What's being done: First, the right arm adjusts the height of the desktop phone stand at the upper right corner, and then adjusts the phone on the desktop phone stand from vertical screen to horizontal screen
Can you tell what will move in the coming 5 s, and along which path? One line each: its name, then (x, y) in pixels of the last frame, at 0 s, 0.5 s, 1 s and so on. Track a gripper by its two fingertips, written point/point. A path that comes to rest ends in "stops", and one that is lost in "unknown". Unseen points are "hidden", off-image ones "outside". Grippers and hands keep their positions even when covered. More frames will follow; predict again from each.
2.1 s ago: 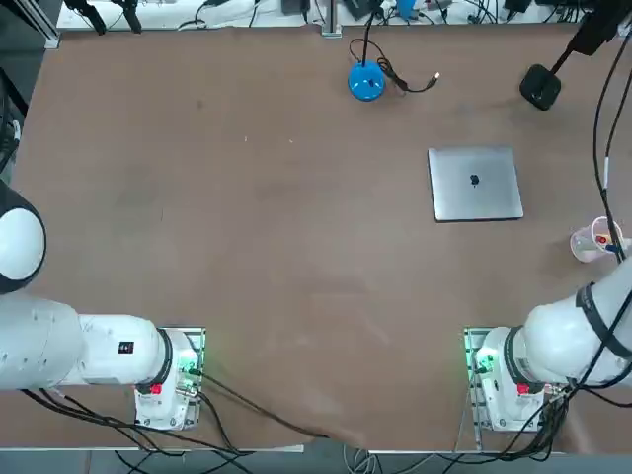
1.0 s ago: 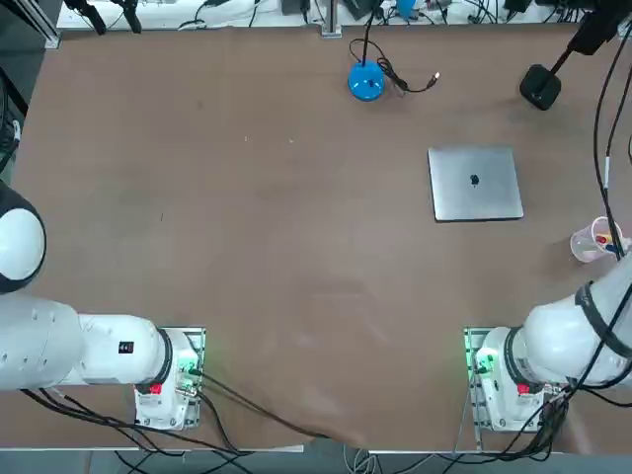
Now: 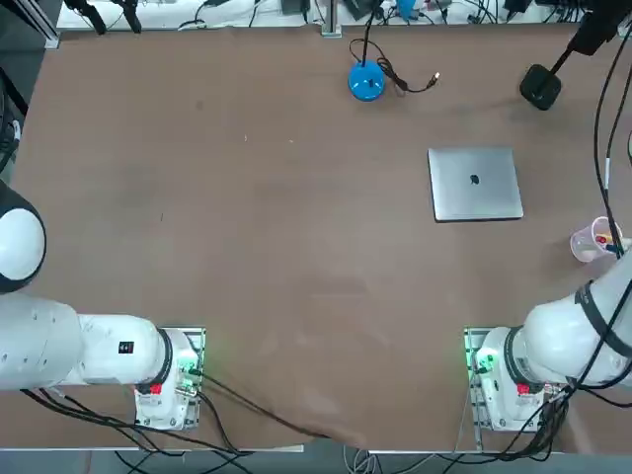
right gripper: (583, 17)/(618, 33) (587, 18)/(615, 34) (588, 19)/(614, 35) (588, 19)/(614, 34) (588, 18)/(614, 34) (587, 18)/(614, 34) (587, 19)/(614, 35) (586, 20)/(613, 36) (585, 21)/(612, 37) (584, 22)/(611, 38) (581, 25)/(608, 41)

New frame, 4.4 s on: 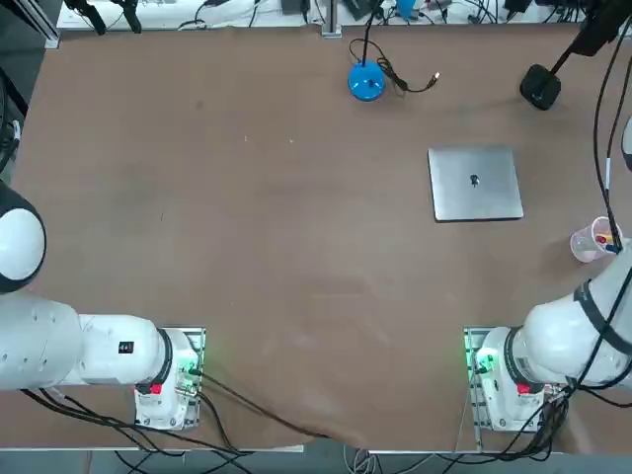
black smartphone: (598, 30) (596, 32) (594, 34) (591, 37) (586, 43) (582, 49) (578, 53) (575, 57) stops
black desktop phone stand: (562, 64) (561, 65) (560, 66) (558, 68) (557, 70) (555, 72) (553, 74) stops
right gripper: (585, 22)/(611, 38) (582, 25)/(609, 40) (580, 27)/(606, 43) (577, 31)/(603, 46) (572, 38)/(598, 52) (567, 45)/(594, 58) (563, 50)/(590, 63) (560, 55)/(586, 68) stops

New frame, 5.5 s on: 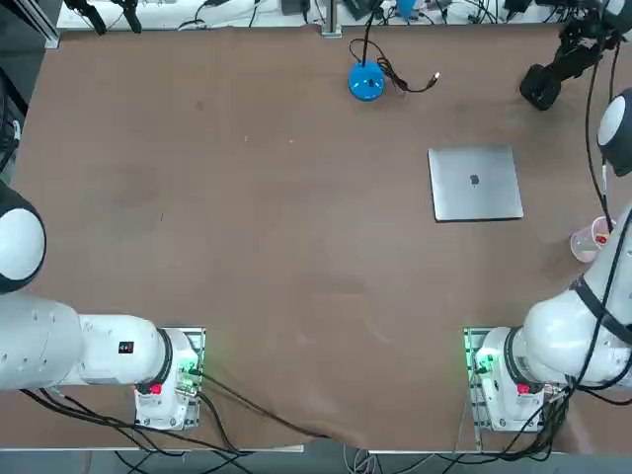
right gripper: (556, 53)/(595, 61) (552, 39)/(597, 48) (549, 25)/(598, 34) (541, 19)/(594, 27) (521, 41)/(573, 41) (539, 48)/(584, 52) (546, 50)/(587, 58) (551, 51)/(588, 63) (555, 51)/(588, 68) stops

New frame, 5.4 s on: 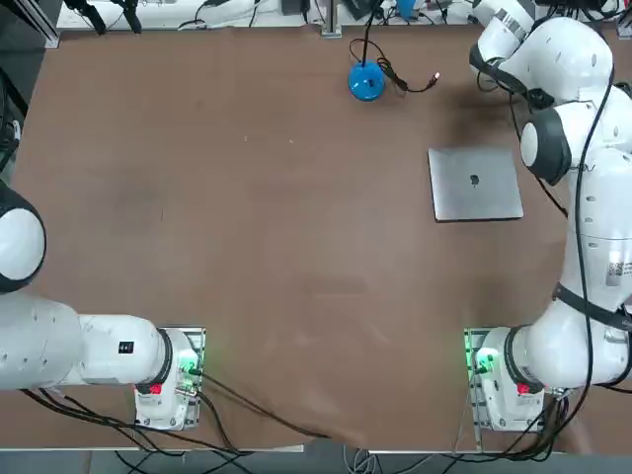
right gripper: (557, 53)/(587, 71) (560, 53)/(584, 71) (561, 53)/(582, 71) (561, 52)/(580, 71) (562, 49)/(579, 69) (563, 46)/(578, 67) (564, 43)/(576, 66) (565, 40)/(573, 66) (564, 38)/(568, 67) (564, 36)/(564, 69) (564, 35)/(561, 69)

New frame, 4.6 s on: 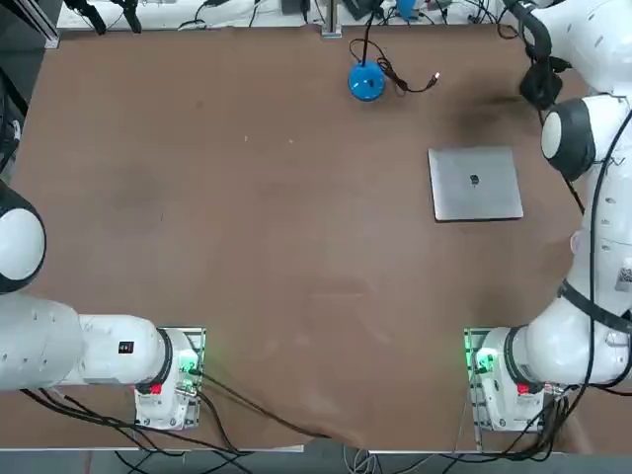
right gripper: (564, 36)/(563, 69) (564, 34)/(561, 69) (563, 33)/(559, 68) (563, 32)/(557, 68) (564, 31)/(552, 67) (565, 30)/(551, 67) (566, 30)/(550, 66) (567, 30)/(549, 65) (569, 32)/(550, 67) (575, 37)/(531, 53) (586, 26)/(530, 40)

